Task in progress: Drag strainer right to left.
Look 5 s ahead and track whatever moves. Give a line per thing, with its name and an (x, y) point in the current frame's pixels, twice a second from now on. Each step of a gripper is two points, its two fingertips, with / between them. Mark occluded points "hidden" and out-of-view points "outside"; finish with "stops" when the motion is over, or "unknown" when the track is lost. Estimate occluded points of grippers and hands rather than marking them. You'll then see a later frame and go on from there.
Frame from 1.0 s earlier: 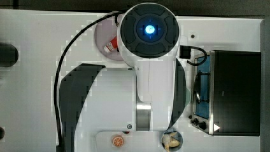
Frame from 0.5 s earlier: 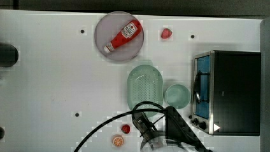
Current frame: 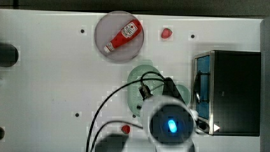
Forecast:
green oval strainer: (145, 91) (145, 91) (142, 91) (139, 91) (137, 91) (116, 94) (98, 92) (79, 95) (77, 89) (63, 91) (55, 93)
gripper: (157, 118)/(145, 94) (147, 113)/(141, 96) (139, 99)/(136, 81) (131, 101)/(129, 84) (123, 101)/(121, 84) (110, 103)/(110, 86) (85, 101)/(84, 84) (76, 103)/(75, 86) (65, 97)/(66, 80) (52, 99)/(53, 83) (44, 101)/(44, 84)

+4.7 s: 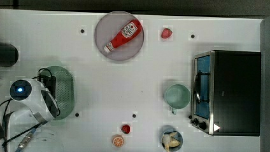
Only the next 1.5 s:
green oval strainer: (56, 93) (53, 93) (51, 93) (49, 94)
gripper: (46, 101)/(47, 84) (51, 104)/(51, 87) (66, 92)/(59, 73) (147, 71)/(133, 43)

